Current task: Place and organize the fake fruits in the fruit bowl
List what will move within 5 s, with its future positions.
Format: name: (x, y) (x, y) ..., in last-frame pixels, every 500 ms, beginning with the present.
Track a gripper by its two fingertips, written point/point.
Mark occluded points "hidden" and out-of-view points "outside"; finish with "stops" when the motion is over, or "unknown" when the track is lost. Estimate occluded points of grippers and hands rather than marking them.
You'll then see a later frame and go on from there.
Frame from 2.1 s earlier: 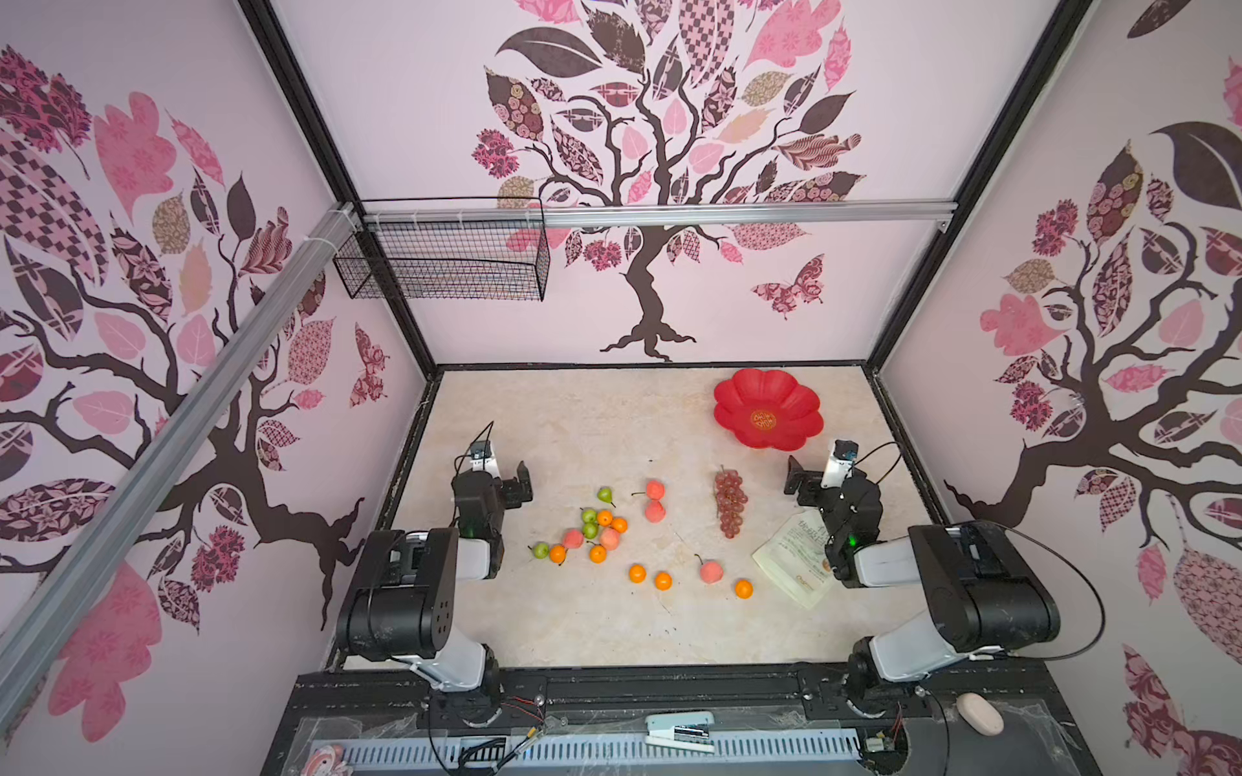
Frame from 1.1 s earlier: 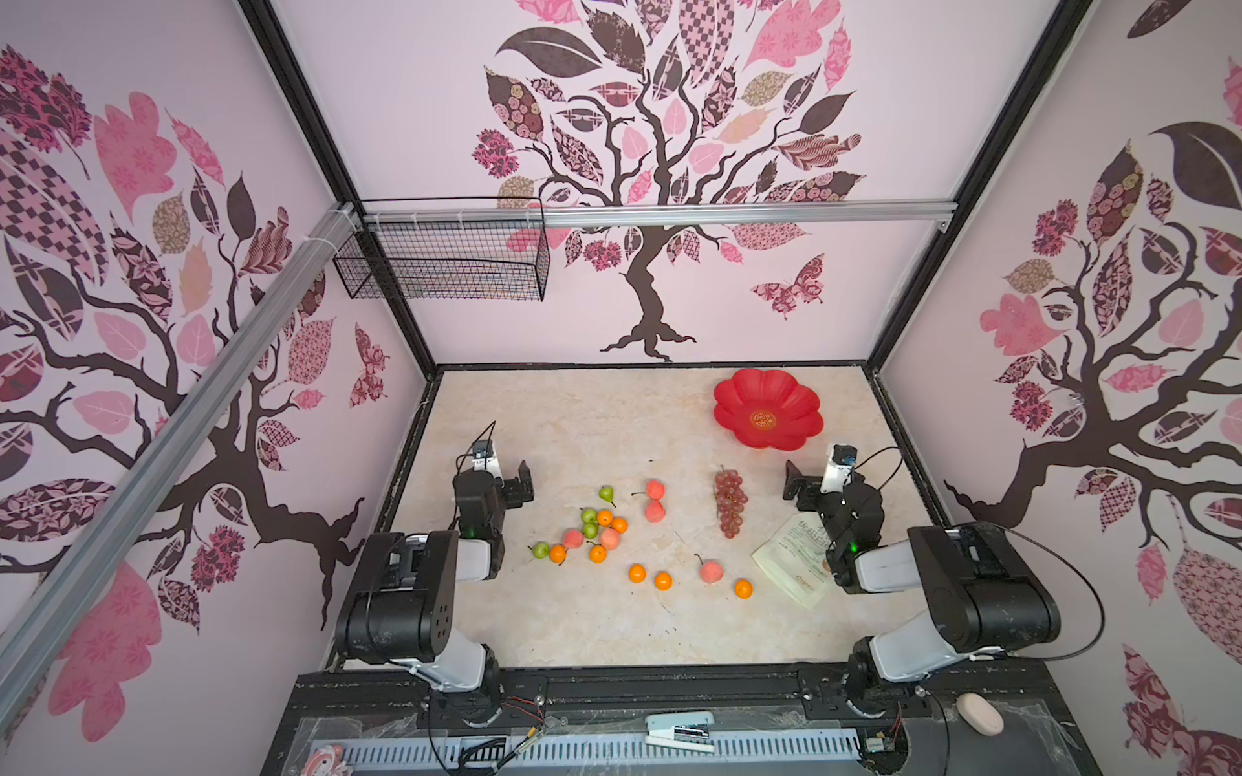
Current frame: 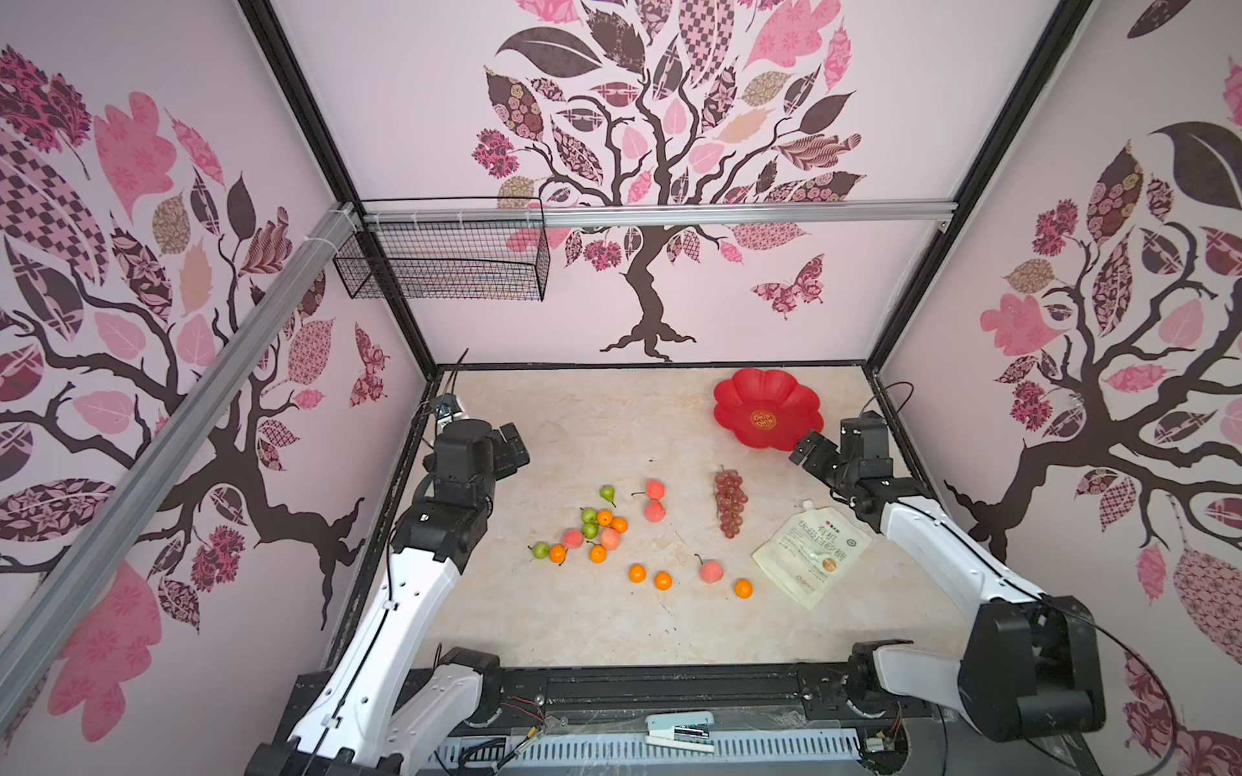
red flower-shaped bowl: (767, 409) (767, 409) (767, 409) (767, 409) (762, 410) (746, 412) (714, 417) (671, 427) stops
robot's left gripper: (457, 449)/(511, 428) (578, 431)/(626, 437) (670, 427)/(711, 448) (677, 442)/(716, 462) (675, 441)/(714, 461) (647, 420)/(687, 435) (630, 415)/(665, 444) (614, 422)/(643, 458) (621, 431)/(646, 468) (624, 433)/(649, 470) (679, 468)/(700, 516)
robot's right gripper: (798, 443)/(835, 470) (785, 438)/(813, 460) (792, 442)/(809, 457) (792, 440)/(806, 451) (791, 447)/(797, 451) (788, 442)/(789, 443) (751, 438)/(752, 439) (717, 447)/(718, 448) (710, 448)/(712, 450) (714, 443)/(727, 450) (749, 474)/(765, 480)

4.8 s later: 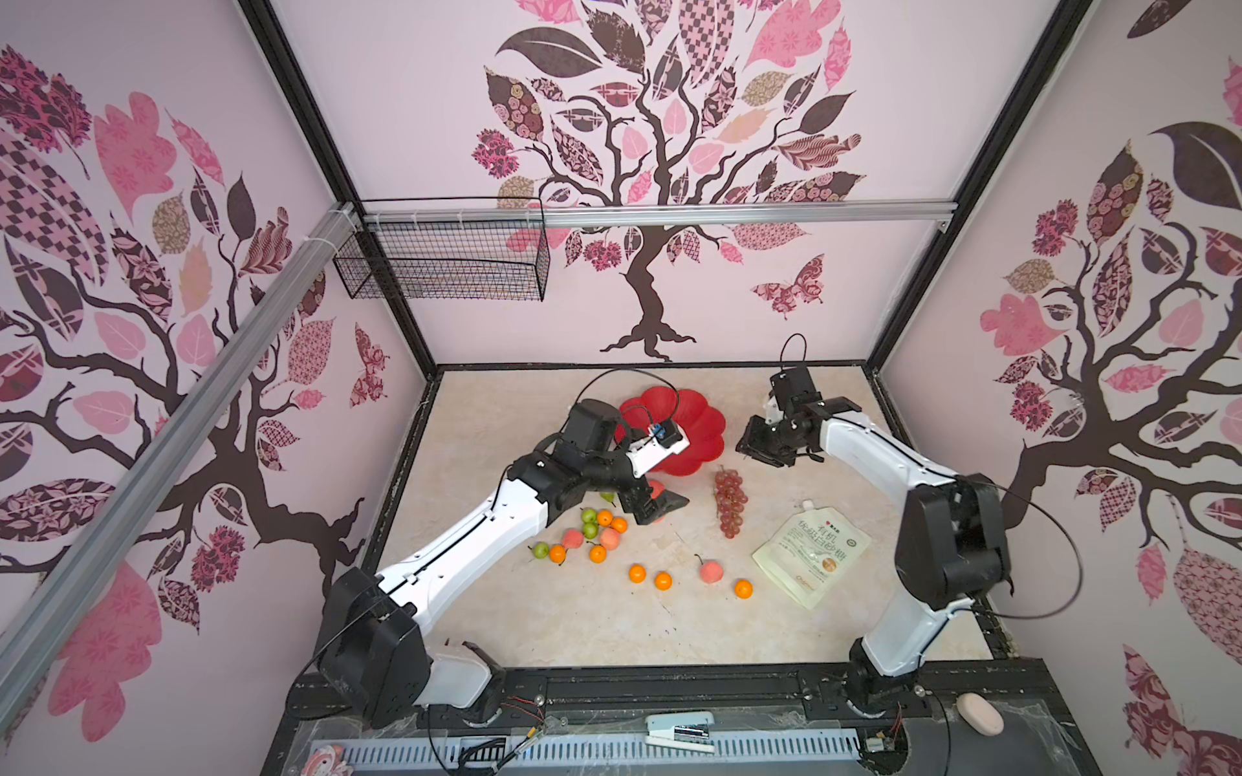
robot's left gripper: (663, 453)/(684, 499) (666, 490)/(692, 531) (653, 471)/(690, 500) (641, 457)/(680, 483) (647, 466)/(684, 492) (649, 470)/(684, 496) (651, 476)/(686, 501) (652, 479)/(687, 504) (653, 480)/(687, 505) (650, 474)/(685, 499) (641, 458)/(681, 480)
robot's right gripper: (735, 449)/(750, 455) (753, 506)/(770, 511) (714, 503)/(731, 504) (695, 508)/(713, 510) (708, 510)/(734, 511) (710, 504)/(733, 504) (711, 508)/(733, 507) (716, 510)/(729, 510) (722, 510)/(723, 510) (729, 493)/(729, 493) (739, 470)/(739, 470)

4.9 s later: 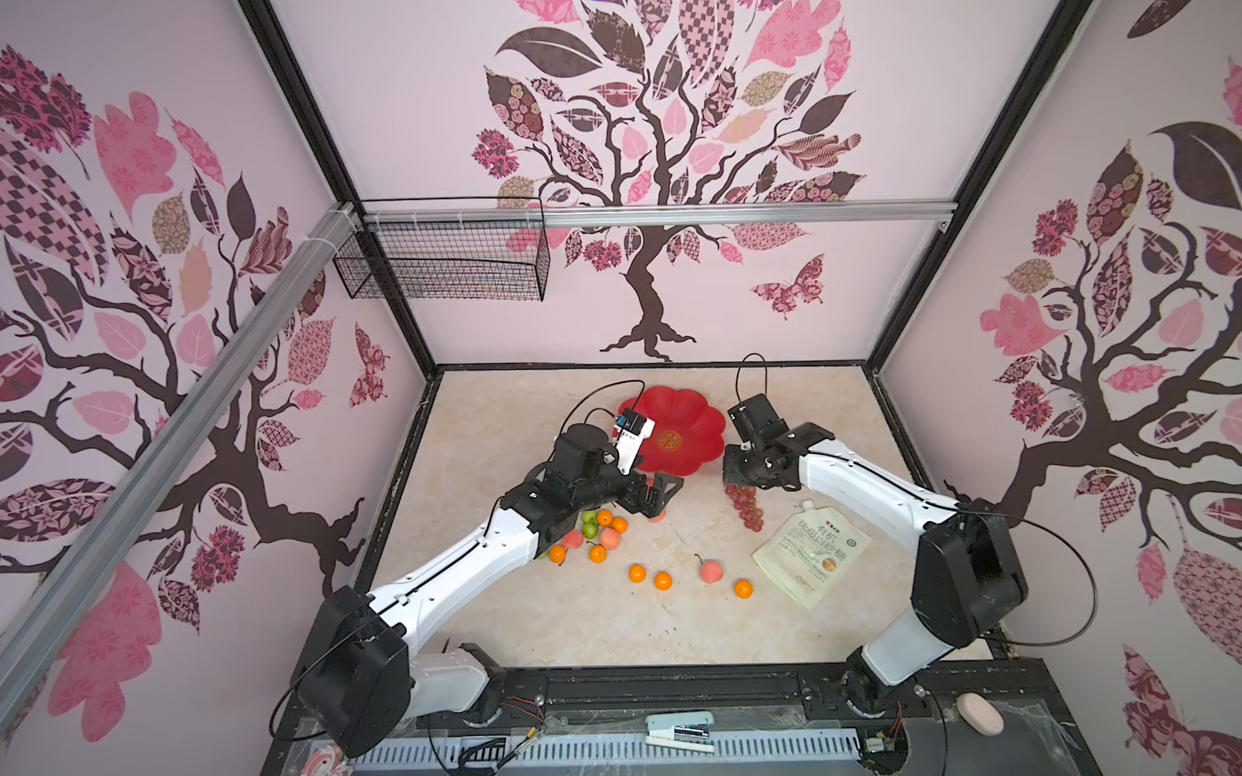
bunch of red grapes: (743, 501) (740, 478) (736, 436) (699, 409) (675, 421) (673, 422) (683, 415) stops
robot's left gripper: (643, 458)/(681, 482) (642, 456)/(682, 477) (641, 425)/(683, 441) (603, 415)/(647, 417) (578, 418)/(625, 416) (600, 422)/(643, 421) (614, 421)/(654, 420) (619, 424)/(658, 423) (618, 426)/(658, 426) (621, 445)/(662, 452) (615, 508)/(658, 516)
robot's right gripper: (737, 471)/(737, 471) (746, 443)/(746, 443) (750, 381)/(750, 381) (711, 384)/(711, 384) (677, 382)/(677, 382) (679, 388)/(679, 388) (697, 367)/(697, 367) (695, 368)/(695, 368) (690, 369)/(702, 373) (700, 412)/(718, 416) (706, 491)/(726, 492)

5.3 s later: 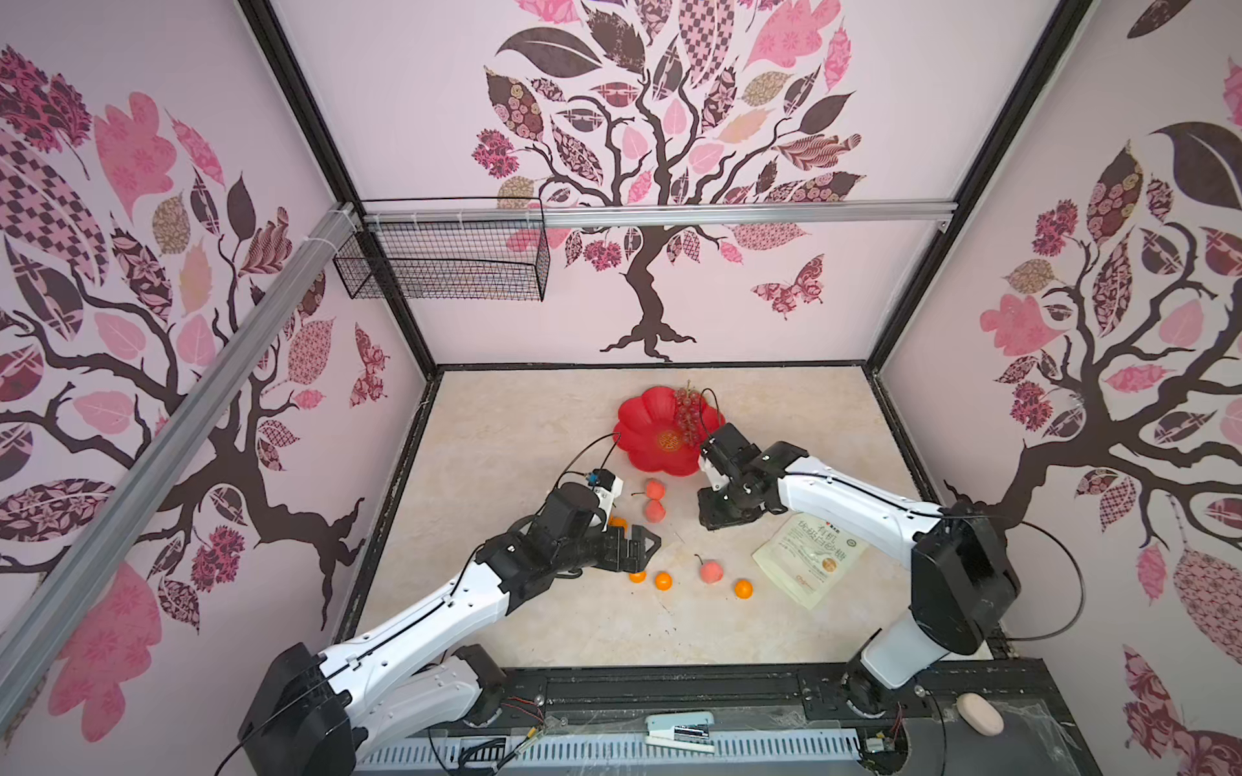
pink peach with stem: (710, 570) (710, 570) (710, 570) (710, 570) (712, 569) (711, 543) (708, 501) (700, 462) (683, 435) (668, 424) (665, 422)
robot's left gripper: (617, 536)/(659, 542) (609, 553)/(649, 548) (598, 548)/(636, 537) (598, 548)/(636, 537) (598, 547)/(635, 537) (602, 536)/(641, 530) (607, 497)/(649, 496) (589, 443)/(630, 438) (591, 420)/(632, 415) (590, 423)/(625, 411) (596, 430)/(629, 417)
robot's right gripper: (701, 521)/(718, 518) (689, 541)/(701, 536) (690, 556)/(701, 550) (696, 559)/(703, 554) (702, 554)/(702, 554) (700, 531)/(700, 531) (696, 484)/(696, 484) (700, 431)/(700, 431) (677, 409)/(677, 409) (666, 404)/(666, 404) (664, 406)/(664, 406)

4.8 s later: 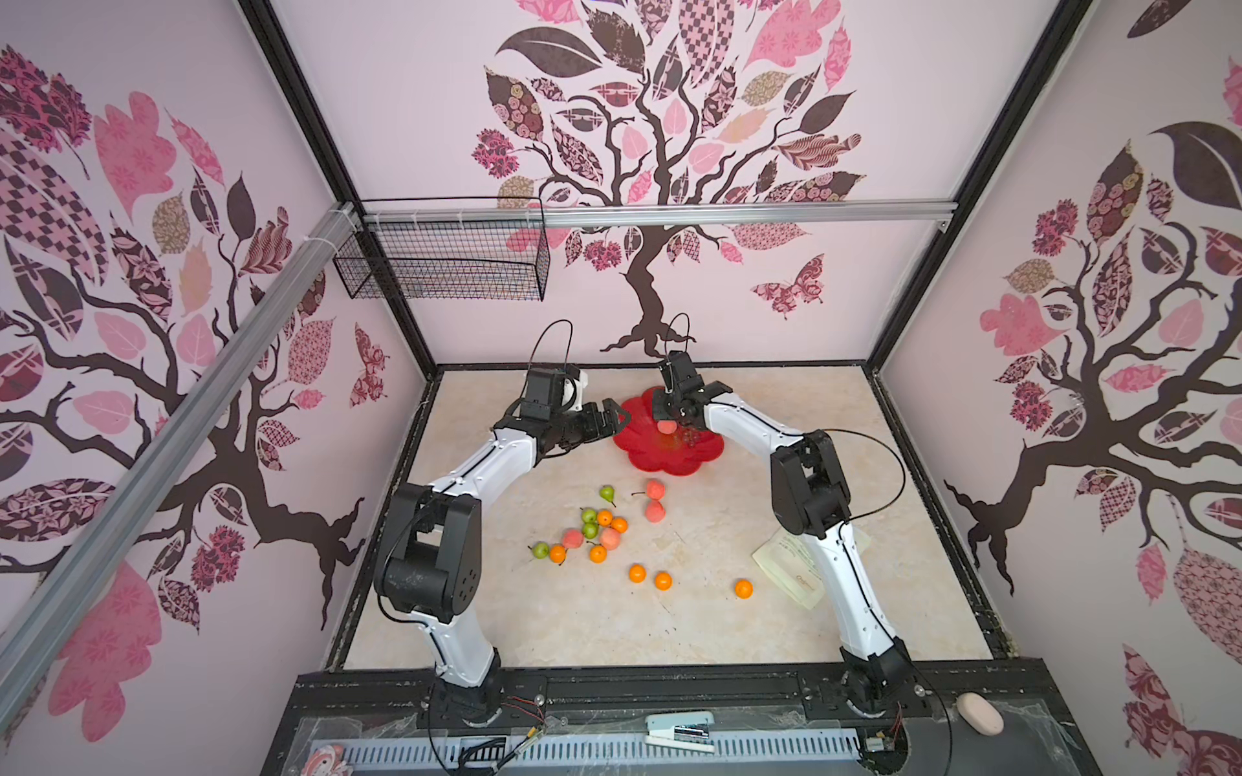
robot's left gripper: (594, 429)/(628, 416) (596, 431)/(629, 418) (594, 424)/(629, 414) (595, 450)/(633, 448) (561, 493)/(596, 479) (545, 484)/(572, 463) (545, 481)/(571, 459) (543, 480)/(567, 457) (542, 479)/(566, 457) (542, 480)/(566, 458) (549, 486)/(578, 467)
robot's right gripper: (664, 404)/(664, 404) (659, 402)/(666, 402) (661, 397)/(673, 396) (663, 430)/(677, 428) (635, 475)/(645, 468) (625, 485)/(632, 476) (630, 493)/(638, 482) (629, 495)/(637, 484) (630, 496)/(637, 486) (638, 490)/(639, 490) (644, 481)/(644, 481)

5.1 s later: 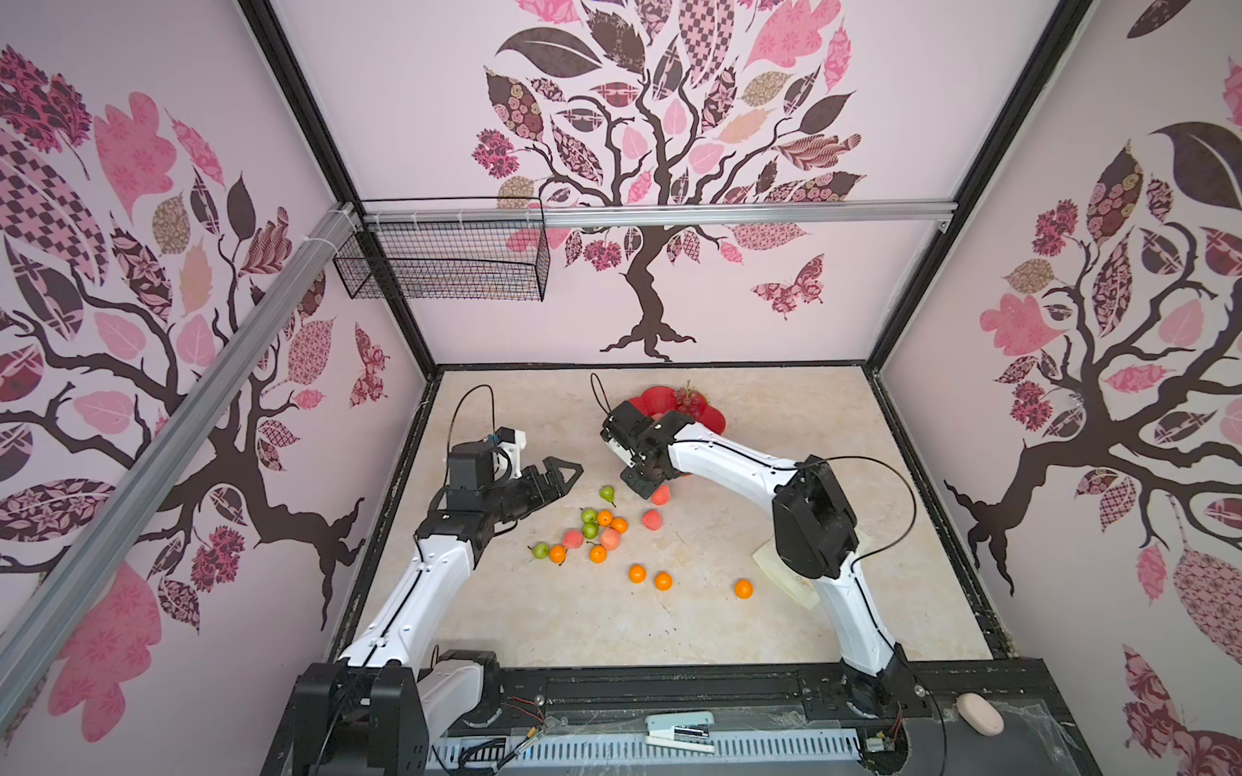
pink peach with stem: (660, 493) (678, 473) (685, 450) (679, 433) stops
robot's left gripper: (551, 487)/(581, 469) (577, 473)/(612, 463) (598, 432)/(635, 424) (598, 425)/(629, 410) (595, 418)/(624, 401) (600, 418)/(627, 401) (600, 419)/(628, 403) (599, 413)/(629, 407) (611, 416)/(643, 415) (588, 477)/(624, 473) (580, 491)/(614, 485)
robot's right gripper: (645, 479)/(645, 479) (665, 450)/(665, 450) (681, 428)/(681, 428) (677, 407)/(677, 407) (671, 412)/(671, 412) (669, 414)/(673, 413) (663, 416)/(674, 413) (672, 417)/(688, 414) (668, 467)/(690, 464) (659, 505)/(681, 503) (638, 518)/(662, 515)

